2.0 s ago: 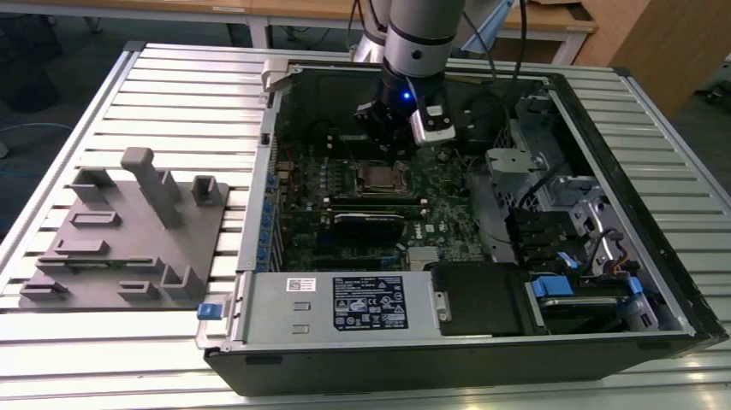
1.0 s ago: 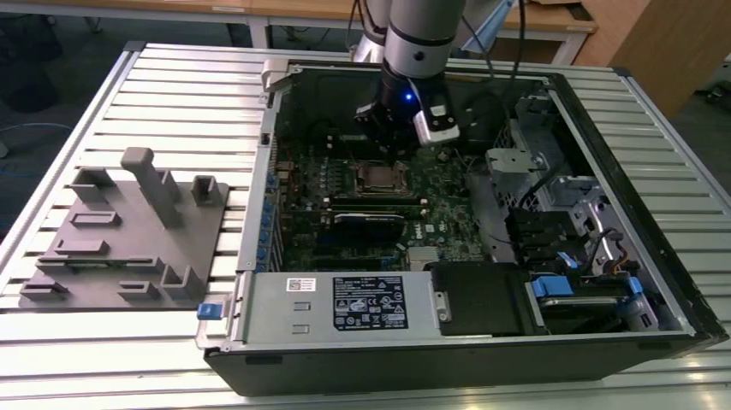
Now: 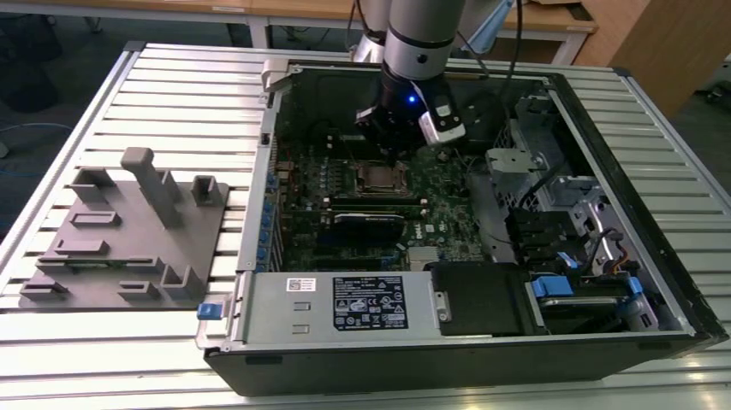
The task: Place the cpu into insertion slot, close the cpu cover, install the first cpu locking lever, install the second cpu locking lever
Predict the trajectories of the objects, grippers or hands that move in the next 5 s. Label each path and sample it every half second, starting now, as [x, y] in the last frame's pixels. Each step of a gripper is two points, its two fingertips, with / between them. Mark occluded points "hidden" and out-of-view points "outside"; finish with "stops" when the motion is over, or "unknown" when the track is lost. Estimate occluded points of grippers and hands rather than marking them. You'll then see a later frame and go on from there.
metal CPU locking lever: [401, 177] [400, 177] [399, 176] [398, 176] [396, 176] [394, 176] [391, 177] [387, 179] [384, 181] stops
gripper: [390, 170]/[390, 170] [391, 171]/[391, 171] [390, 171]/[390, 171] [385, 172]/[384, 172] [385, 173]/[384, 172] [381, 173]/[381, 173] [377, 174]/[377, 174] [370, 175]/[370, 175] [366, 176]/[366, 176] stops

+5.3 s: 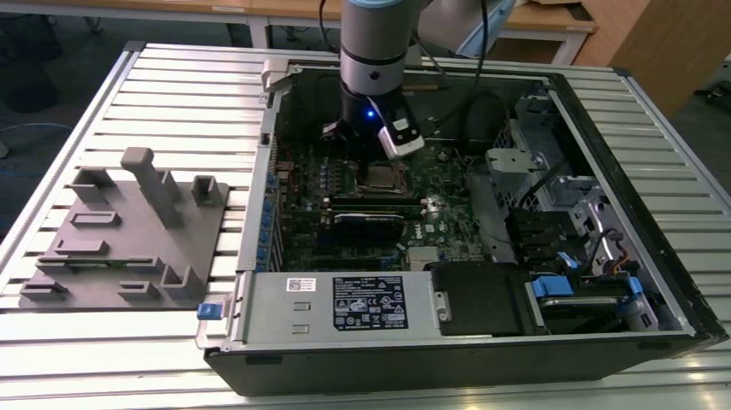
gripper: [363, 181]/[363, 181] [363, 182]/[362, 182] [362, 182]/[362, 182] [362, 183]/[362, 183] [363, 182]/[363, 182] [363, 179]/[363, 179] [363, 177]/[363, 177] [364, 177]/[364, 177] [369, 177]/[369, 177] [376, 178]/[375, 178] [380, 178]/[380, 178]

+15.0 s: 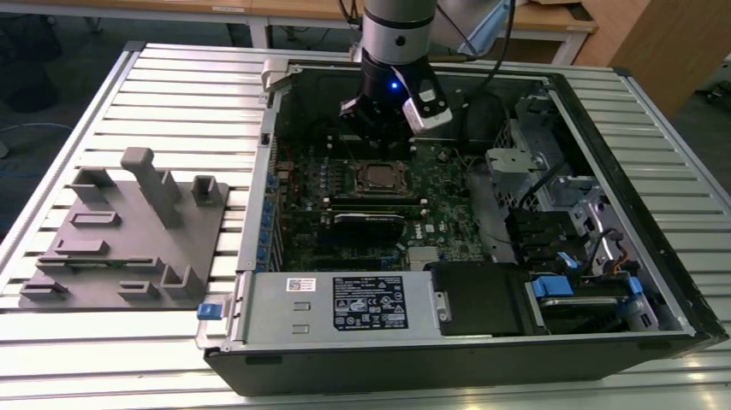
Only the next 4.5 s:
gripper: [382, 164]/[382, 164] [375, 164]/[375, 164] [368, 164]/[368, 164] [361, 164]/[360, 164] [359, 164]/[359, 164] [356, 164]/[356, 164] [351, 164]/[350, 164] stops

